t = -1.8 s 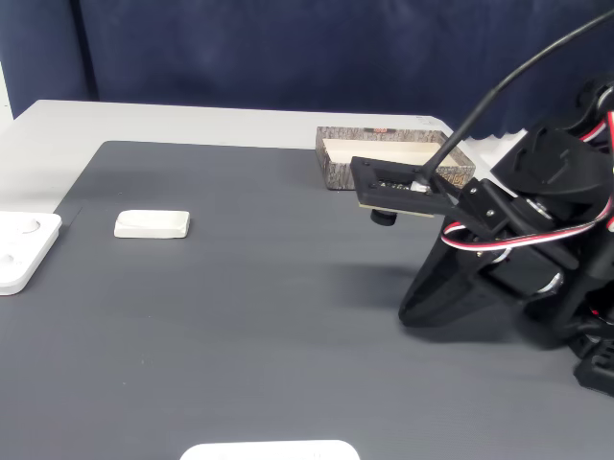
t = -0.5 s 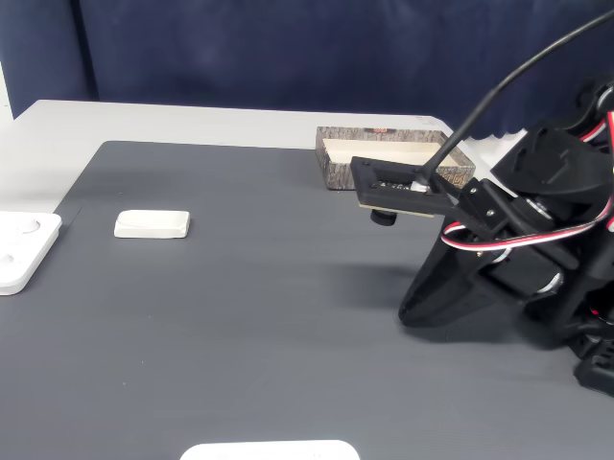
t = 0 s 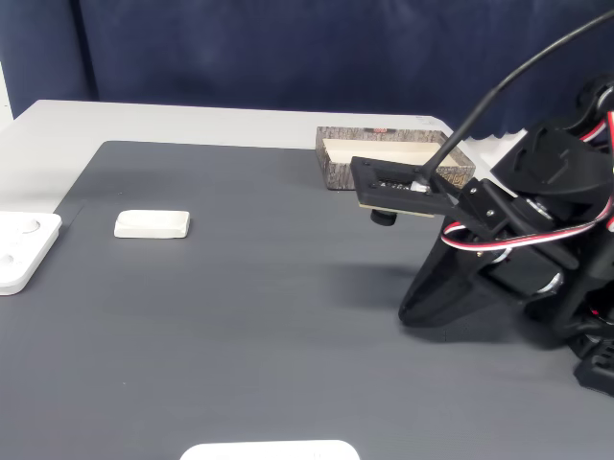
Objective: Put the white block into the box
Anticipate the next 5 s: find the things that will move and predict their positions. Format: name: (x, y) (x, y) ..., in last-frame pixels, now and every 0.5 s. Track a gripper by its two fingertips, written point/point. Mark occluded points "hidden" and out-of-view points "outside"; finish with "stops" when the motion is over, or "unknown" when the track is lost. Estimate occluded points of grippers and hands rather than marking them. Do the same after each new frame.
gripper: (428, 333)/(427, 333) (428, 333)/(427, 333) (427, 331)/(427, 331) (422, 273)/(422, 272) (346, 212)/(345, 212) (279, 206)/(279, 205) (240, 197)/(240, 197) (189, 185)/(188, 185) (163, 202)/(162, 202) (163, 217)/(163, 216) (165, 219)/(164, 219)

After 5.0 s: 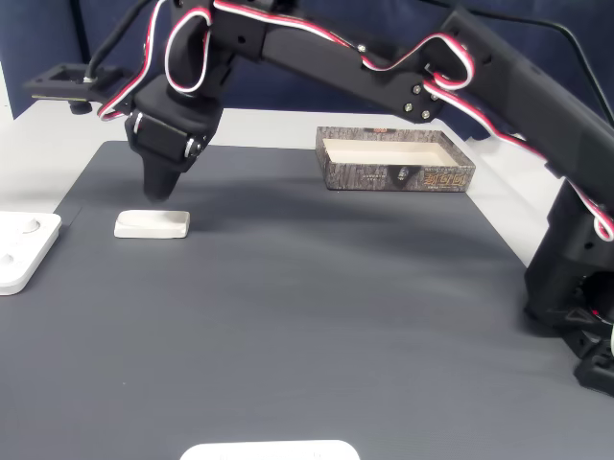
gripper: (165, 219)/(164, 219) (159, 211)/(159, 211) (154, 205)/(154, 205) (161, 209)/(160, 207) (166, 207)/(146, 184) (157, 200)/(134, 166) (157, 212)/(134, 178) (157, 220)/(135, 187) (157, 225)/(135, 192) stops

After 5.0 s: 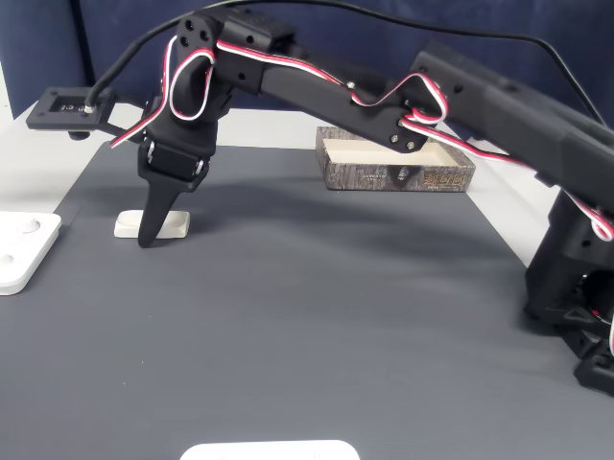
gripper: (157, 228)/(135, 195) (156, 227)/(130, 191) (156, 226)/(127, 191) (159, 228)/(131, 194) (158, 225)/(128, 194) (160, 226)/(134, 199) (172, 233)/(148, 208) (167, 227)/(146, 203) (167, 232)/(146, 209) (167, 234)/(146, 211) (166, 234)/(151, 218)

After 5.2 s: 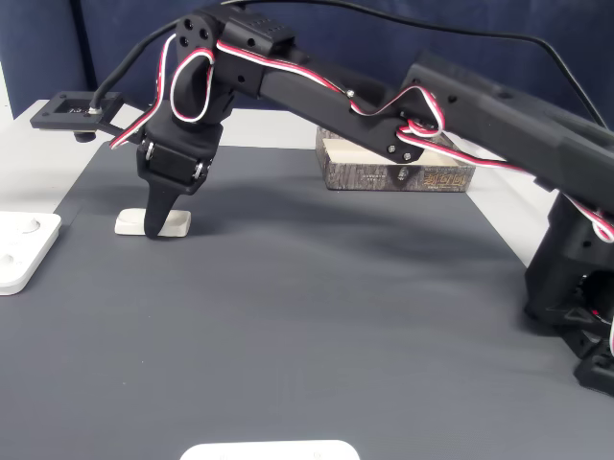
white block: (153, 222) (153, 222) (153, 222) (177, 203) (217, 179) (281, 150) (340, 127) (377, 125) (391, 144) (390, 158) (385, 159)
gripper: (167, 235)/(154, 221) (168, 235)/(155, 221) (168, 235)/(155, 222) (185, 214)/(175, 201) (223, 191)/(212, 178) (289, 156)/(283, 144) (342, 130)/(345, 120) (378, 115)/(386, 108) (383, 149)/(393, 144) (381, 151)/(391, 146) (377, 152)/(387, 147)

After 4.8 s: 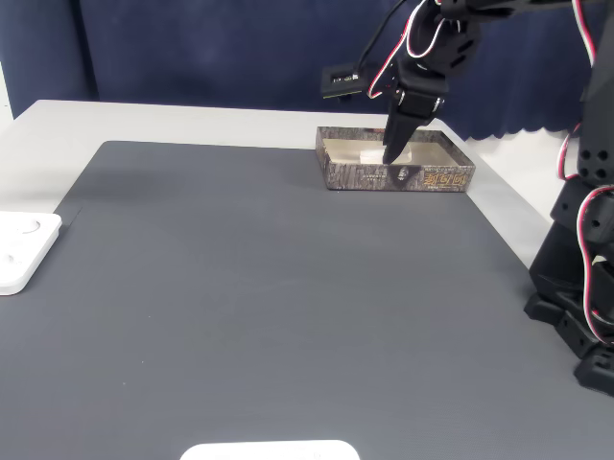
gripper: (378, 152)/(388, 147) (377, 152)/(387, 147) (377, 152)/(398, 141) (372, 145)/(393, 133) (373, 127)/(392, 114) (371, 128)/(372, 124) (341, 141)/(341, 141) (320, 178)/(320, 178) (338, 265)/(338, 264) (395, 305)/(394, 305) (409, 311)/(408, 311)

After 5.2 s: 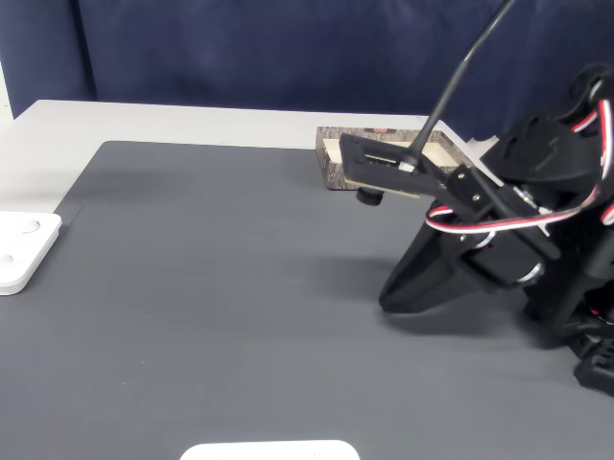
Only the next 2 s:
gripper: (406, 320)/(406, 319) (418, 325)/(417, 325) stops

